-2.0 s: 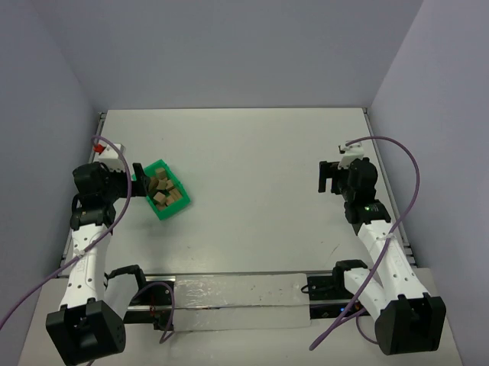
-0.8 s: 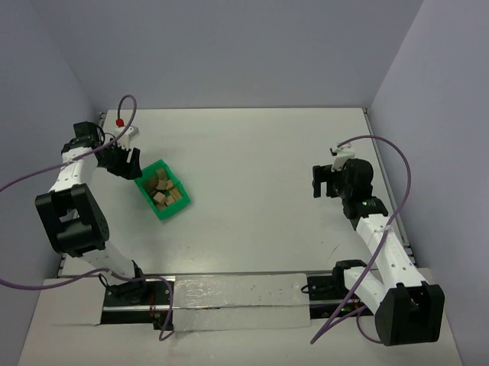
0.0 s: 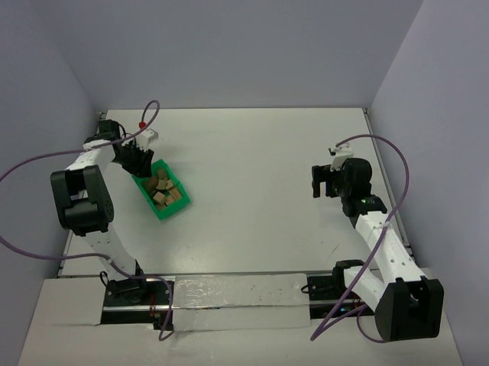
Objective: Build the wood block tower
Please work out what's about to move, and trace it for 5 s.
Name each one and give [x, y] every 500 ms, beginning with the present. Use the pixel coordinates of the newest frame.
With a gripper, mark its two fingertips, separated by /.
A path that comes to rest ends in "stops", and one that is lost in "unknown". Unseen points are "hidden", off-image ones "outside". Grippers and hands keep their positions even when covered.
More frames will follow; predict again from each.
green plastic bin: [161, 189] [163, 177] [194, 169] [199, 166] [205, 162] [211, 160] [214, 164] [214, 163] [215, 161] [217, 141] [219, 141]
wooden cube: [160, 198] [173, 188] [197, 169] hidden hidden hidden hidden [237, 255] [241, 268] stops
wooden cube: [161, 185] [166, 173] [196, 159] hidden hidden hidden hidden [244, 232] [267, 265] stops
long wooden block: [152, 184] [154, 176] [183, 166] hidden hidden hidden hidden [250, 206] [254, 210] stops
wooden cube: [162, 174] [159, 163] hidden hidden hidden hidden hidden hidden [228, 222] stops
long wooden block: [175, 194] [177, 178] [196, 178] hidden hidden hidden hidden hidden hidden [243, 185] [243, 183]
marked wooden cube: [170, 201] [169, 192] hidden hidden hidden hidden hidden hidden hidden hidden [216, 191]
long wooden block: [160, 205] [161, 185] hidden hidden hidden hidden hidden [214, 193] [215, 194] hidden [215, 194]
wooden cube: [153, 192] [148, 175] hidden hidden hidden hidden hidden hidden [206, 185] hidden [206, 185]
wooden cube: [170, 185] [170, 172] [209, 173] hidden hidden hidden hidden hidden hidden hidden [230, 188]
robot's left gripper: [143, 170]/[151, 175] [149, 163]/[150, 164] [179, 145]/[180, 146] [191, 142]/[192, 143] [203, 145]/[203, 146] [212, 146]/[212, 147] [218, 152]/[217, 153] [219, 153]/[218, 154] [222, 152]/[221, 153] [218, 131]/[219, 132] [199, 124]/[200, 125]

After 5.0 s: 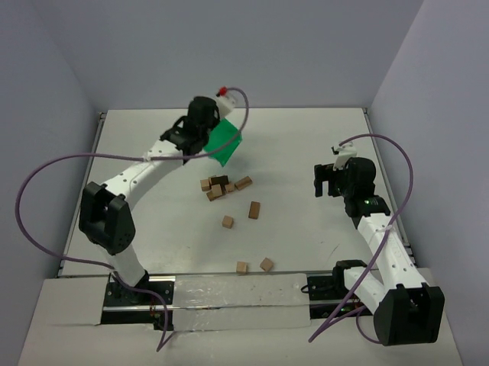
green plastic bin: [219, 141] [211, 115] [216, 123] stops
dark brown long block: [219, 180] [219, 180] [219, 180] [219, 180] [219, 180] [220, 183] [221, 194] [222, 216] stops
marked wooden cube: [216, 191] [216, 191] [216, 191] [216, 191] [216, 191] [217, 194] [218, 205] [213, 229] stops
long wooden block: [215, 194] [215, 194] [215, 194] [215, 194] [215, 194] [215, 195] [215, 198] [204, 223] [202, 227] stops
wooden cube: [213, 181] [213, 181] [213, 181] [213, 181] [213, 181] [213, 181] hidden [203, 216] stops
robot's left gripper: [196, 118]/[197, 119] [197, 114]/[198, 114] [196, 121]/[197, 121] [189, 120]/[207, 119] [210, 139]/[222, 145] [215, 162]/[226, 168] [218, 179]/[226, 185] [224, 213]/[230, 220] [231, 171]/[240, 182] [222, 169]/[229, 174] [220, 189]/[226, 193]

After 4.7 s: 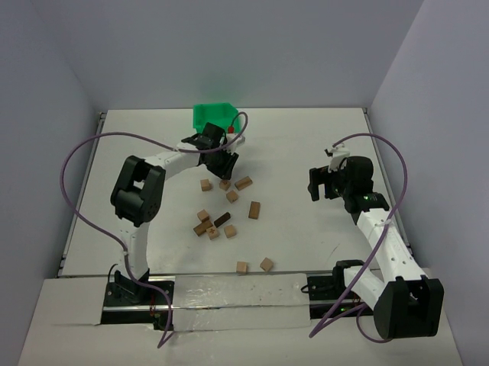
long wooden block: [243, 183] [243, 183] [243, 183] [243, 183] [242, 181] [218, 171] hidden hidden [234, 205] [232, 194] [231, 191]
wooden cube: [206, 185] [206, 185] [206, 185] [206, 185] [206, 185] [206, 185] [215, 190] [229, 197] [242, 210] [245, 216] [245, 217]
wooden cube: [232, 196] [232, 196] [232, 196] [232, 196] [232, 196] [232, 196] [236, 197] [241, 199] [249, 200] stops
marked wooden cube: [225, 185] [219, 196] [214, 207] stops
robot's left gripper: [223, 173]/[230, 178] [217, 199]/[223, 203] [223, 176]/[233, 186] [234, 173]/[244, 185] [237, 179]/[243, 186] [228, 177]/[233, 181] [185, 179]/[191, 184] [216, 191]/[220, 196] [232, 208]/[235, 214] [227, 179]/[228, 187] [229, 191]/[229, 198]

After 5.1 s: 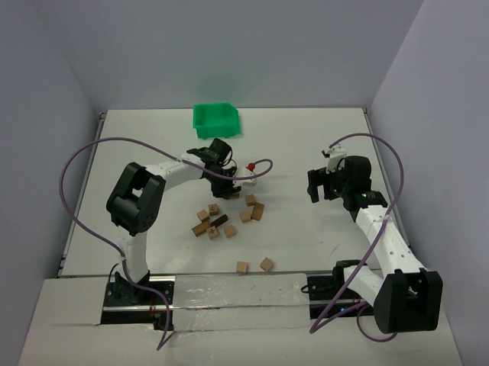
robot's left gripper: [229, 191]/[229, 198] [230, 181]/[230, 197] [213, 179]/[219, 195] [203, 209]/[208, 219] [200, 205]/[204, 220] [210, 191]/[198, 213] [213, 199]/[196, 218] [219, 203]/[200, 220] [219, 205]/[200, 221] [218, 207]/[201, 220] [215, 208]/[202, 219]

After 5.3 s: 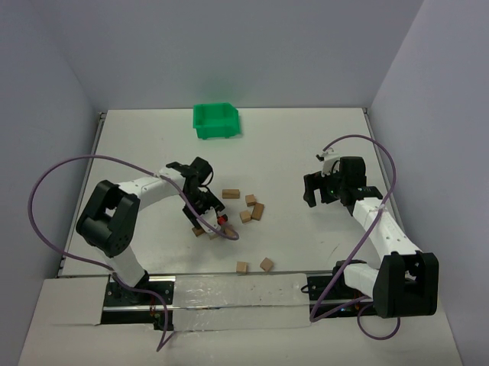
robot's left gripper: [214, 209]/[201, 220] [215, 188]/[211, 203] [202, 183]/[212, 191] [193, 182]/[208, 183] [192, 184]/[207, 184] [193, 182]/[208, 182] [187, 185]/[209, 187] [194, 142]/[213, 158] [196, 156]/[198, 176] [196, 168]/[194, 186] [200, 173]/[198, 190]

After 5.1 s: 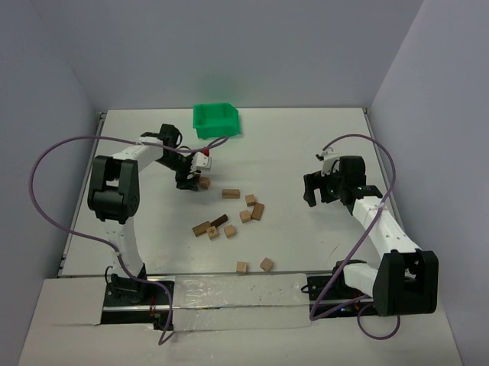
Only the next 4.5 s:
robot's left gripper: [201, 173]/[198, 190] [201, 174]/[199, 187] [202, 175]/[200, 187] [203, 177]/[201, 186] [203, 178]/[202, 185] [208, 174]/[208, 181] [202, 171]/[203, 178] [197, 179]/[198, 186] [200, 183]/[200, 190] [203, 182]/[203, 189]

